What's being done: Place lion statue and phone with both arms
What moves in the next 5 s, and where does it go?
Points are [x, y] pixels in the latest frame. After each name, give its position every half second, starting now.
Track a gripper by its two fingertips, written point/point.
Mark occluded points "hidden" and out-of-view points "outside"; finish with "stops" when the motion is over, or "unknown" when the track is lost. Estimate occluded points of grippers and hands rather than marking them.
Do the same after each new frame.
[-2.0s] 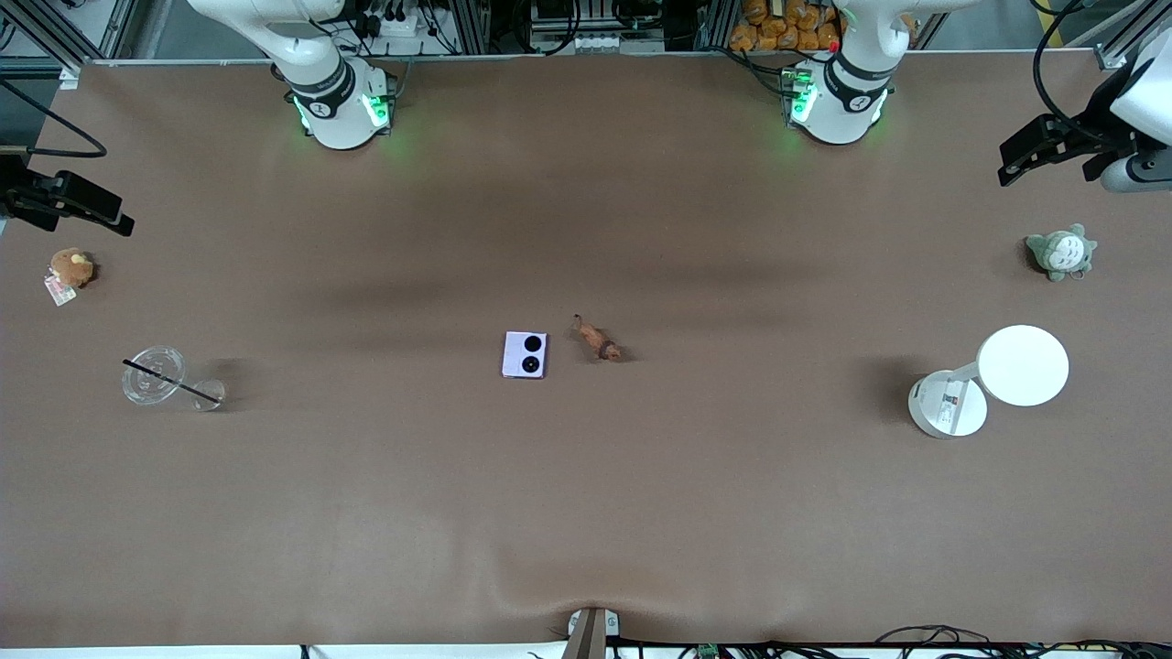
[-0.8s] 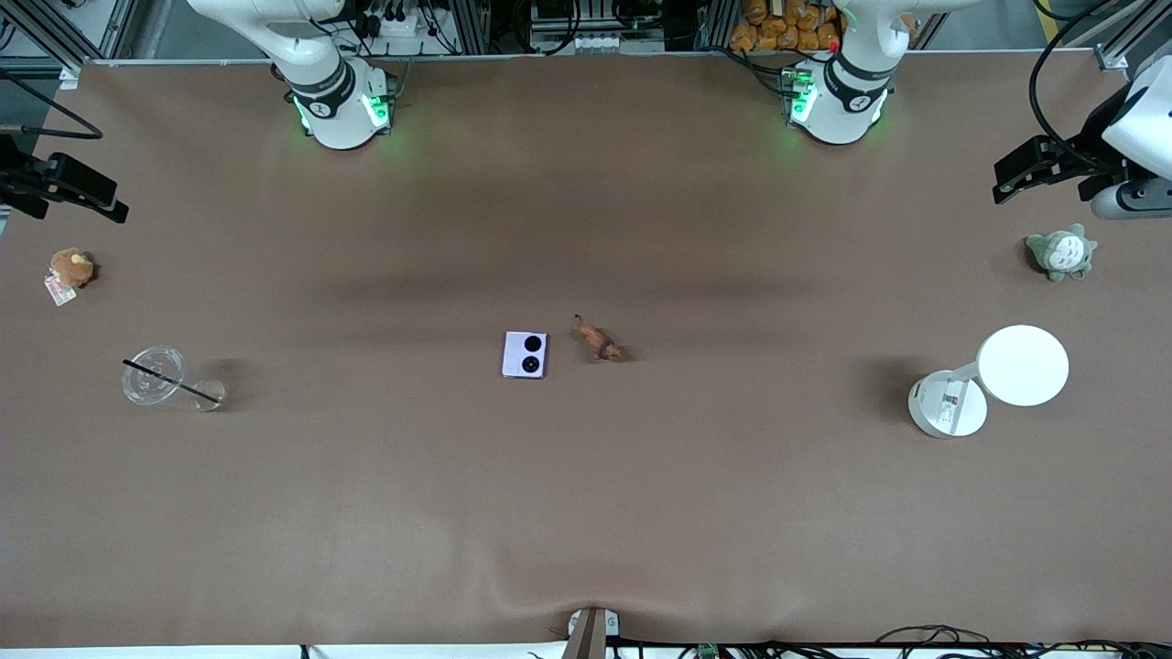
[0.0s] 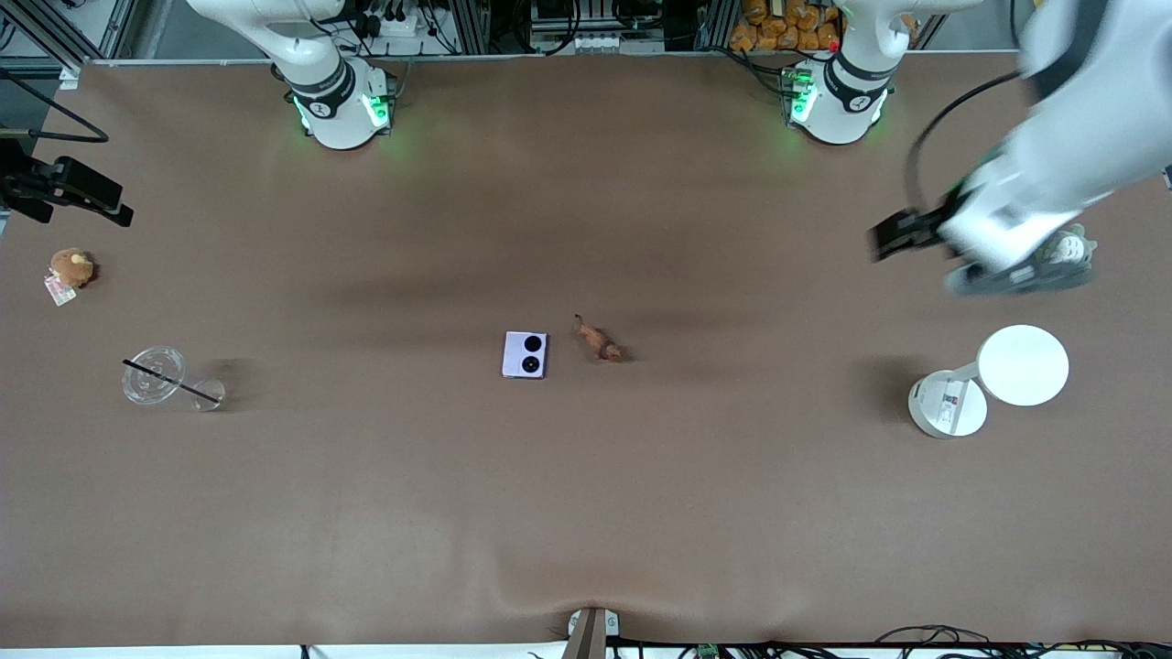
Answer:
brown lion statue: [599, 341] [599, 341] [599, 341] [599, 341] [599, 341] hidden hidden [872, 395] stops
robot's left gripper: [876, 258]/[944, 253] [676, 341]/[732, 325] [604, 360]/[647, 335] [590, 359]/[626, 331] [604, 362]/[620, 352] [675, 390]/[695, 385] [786, 396]/[808, 394] [840, 411]/[862, 415] [866, 420]/[886, 428] [865, 415]/[917, 432] [910, 353]/[979, 362]
robot's right gripper: [54, 216]/[128, 219] [51, 217]/[126, 220] [51, 218]/[126, 221] [52, 219]/[126, 222] [56, 237]/[130, 240] [137, 295]/[207, 298] [284, 352]/[345, 360] [429, 351]/[484, 350] [479, 356]/[528, 353] [493, 354]/[540, 350] [497, 356]/[544, 354]

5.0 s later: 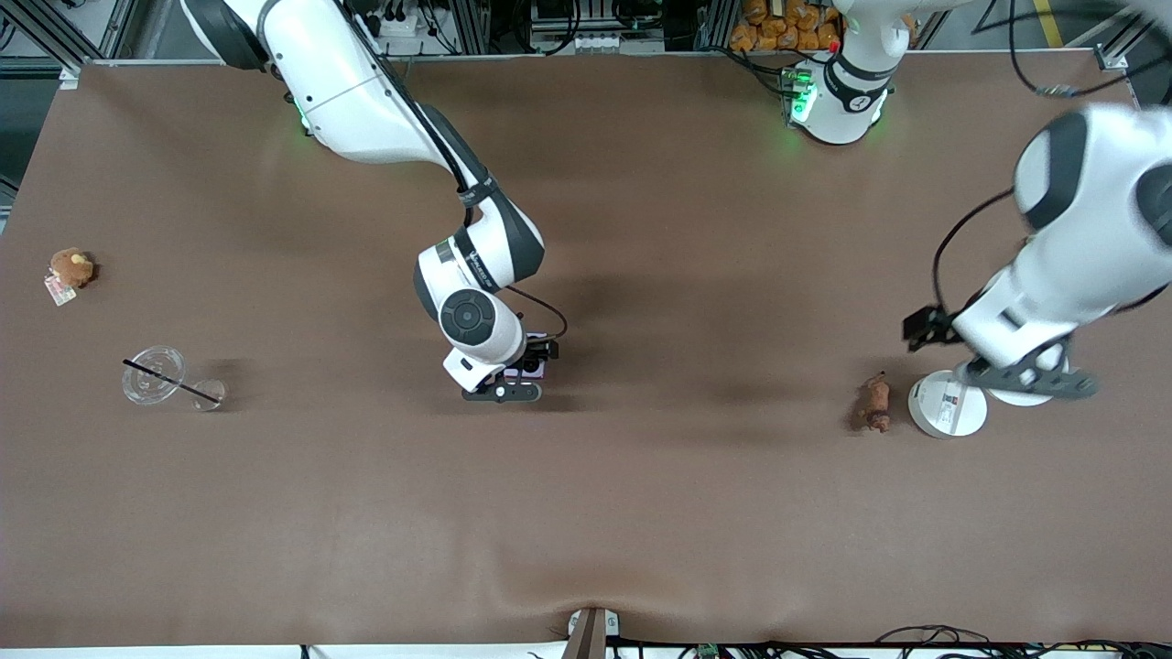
lavender flip phone: [524, 355] [524, 355] [517, 362] [408, 388] [247, 406] [267, 399] [271, 396] stops
robot's left gripper: [914, 349]/[983, 357] [992, 279]/[1072, 279] [1013, 210]/[1099, 209] [1007, 185]/[1088, 185] [1004, 187]/[1085, 187] [1004, 183]/[1084, 183] [1005, 182]/[1086, 182] [1012, 180]/[1094, 180] stops
robot's right gripper: [498, 356]/[544, 355] [502, 354]/[547, 355] [501, 359]/[540, 362] [387, 386]/[432, 392] [223, 408]/[268, 409] [248, 401]/[291, 400] [256, 392]/[297, 393] [253, 391]/[300, 392] [216, 415]/[268, 415] [145, 367]/[203, 367] [92, 282]/[158, 276]

